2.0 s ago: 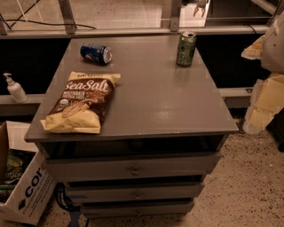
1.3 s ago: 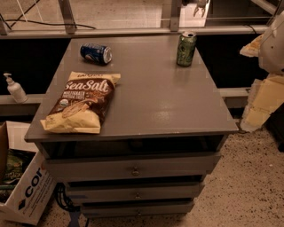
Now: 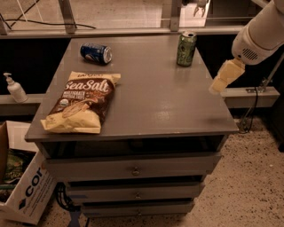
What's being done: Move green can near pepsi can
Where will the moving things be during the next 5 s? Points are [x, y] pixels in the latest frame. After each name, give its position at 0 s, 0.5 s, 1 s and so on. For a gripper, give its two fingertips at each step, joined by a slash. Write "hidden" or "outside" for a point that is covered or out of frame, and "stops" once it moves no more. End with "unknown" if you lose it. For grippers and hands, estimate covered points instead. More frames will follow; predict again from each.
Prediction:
robot gripper: [213, 91]/[237, 42] [201, 83]/[228, 41] [195, 81]/[221, 42] [191, 79]/[217, 43] [185, 73]/[212, 43] [183, 66]/[203, 40] [181, 60]/[192, 39] [175, 58]/[184, 38] [171, 55]/[182, 37] [172, 54]/[180, 40] [172, 52]/[178, 42]

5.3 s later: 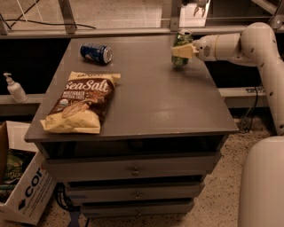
green can: [182, 48] [179, 46] [170, 42] [155, 42] [143, 43] [132, 43] [122, 46] [119, 50] stops
robot gripper: [173, 51]/[177, 43] [170, 50]/[174, 42] [161, 47]/[165, 39] [145, 48]/[149, 39] [133, 48]/[137, 40] [123, 49]/[126, 41] [113, 51]/[116, 43] [110, 55]/[113, 47] stops

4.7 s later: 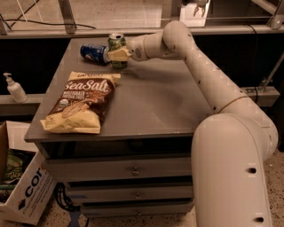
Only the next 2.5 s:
robot gripper: [108, 55]/[112, 47] [108, 57]/[112, 46] [108, 61]/[113, 43] [122, 60]/[129, 40] [141, 55]/[151, 36] [154, 51]/[166, 33]

